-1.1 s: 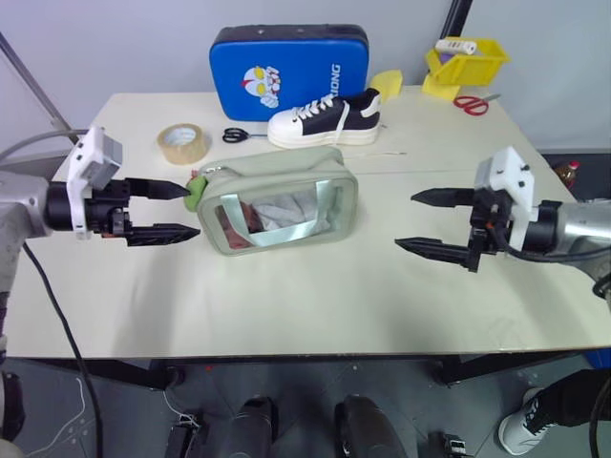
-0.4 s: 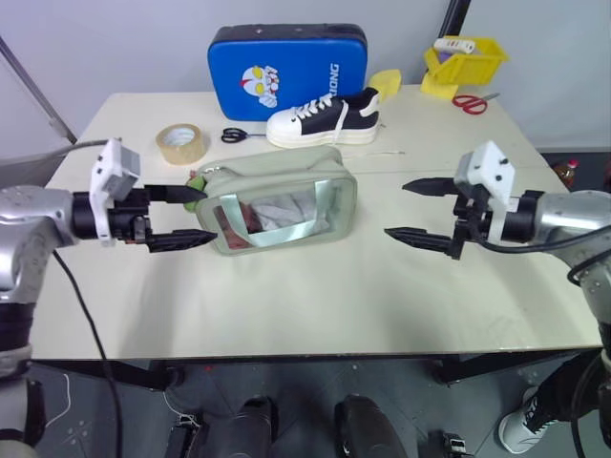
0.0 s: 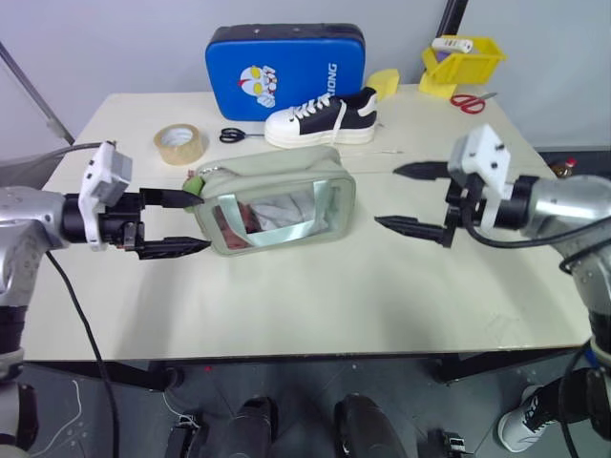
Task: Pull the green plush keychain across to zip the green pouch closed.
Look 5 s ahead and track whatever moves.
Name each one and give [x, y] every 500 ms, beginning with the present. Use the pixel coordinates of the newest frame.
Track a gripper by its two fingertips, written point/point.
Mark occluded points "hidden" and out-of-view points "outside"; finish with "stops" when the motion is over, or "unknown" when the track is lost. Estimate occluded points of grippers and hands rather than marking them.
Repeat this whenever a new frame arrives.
green pouch with clear window: [277, 200] [269, 202] [266, 201] [270, 209] [285, 220] [293, 217] stops
green plush keychain: [195, 192] [186, 192] [182, 191] [186, 186] [200, 190] [206, 203] [204, 205] [207, 203] [209, 198] [207, 198] [209, 184]
left gripper: [204, 201]/[212, 243] [174, 177]/[181, 220] [170, 188]/[177, 231] [173, 191]/[180, 235] [177, 190]/[182, 235] [179, 189]/[183, 233] [180, 190]/[183, 234] [182, 188]/[185, 232] [185, 182]/[188, 226] [199, 176]/[200, 220] [205, 171]/[206, 203]
right gripper: [392, 171]/[373, 219] [295, 135]/[288, 189] [264, 156]/[264, 193] [277, 174]/[280, 196] [286, 191]/[292, 210] [284, 198]/[298, 223] [283, 202]/[298, 243] [296, 194]/[306, 251] [326, 167]/[319, 219] [362, 195]/[350, 229] [358, 201]/[350, 217]

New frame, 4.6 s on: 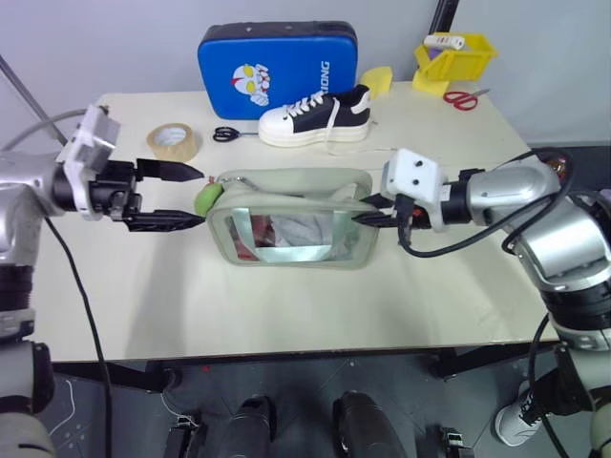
green plush keychain: [207, 198] [209, 180] [212, 162] [234, 160] [276, 175] [278, 175] [282, 172] [287, 169] [292, 166] [408, 176] [422, 224]
left gripper: [204, 176]/[206, 219] [205, 170]/[205, 199] [205, 164]/[205, 179] [223, 163]/[223, 180] [253, 175]/[255, 211] [219, 198]/[228, 228] [226, 207]/[232, 219] [230, 208]/[235, 218] [233, 209]/[238, 217] [227, 210]/[232, 218] [227, 211]/[232, 219]
right gripper: [359, 199]/[350, 219] [358, 201]/[350, 217] [358, 203]/[350, 216] [356, 204]/[349, 215] [353, 204]/[345, 214] [351, 202]/[344, 213] [336, 192]/[329, 203] [315, 180]/[308, 191] [295, 168]/[288, 178] [405, 170]/[398, 177] [421, 218]/[414, 226]

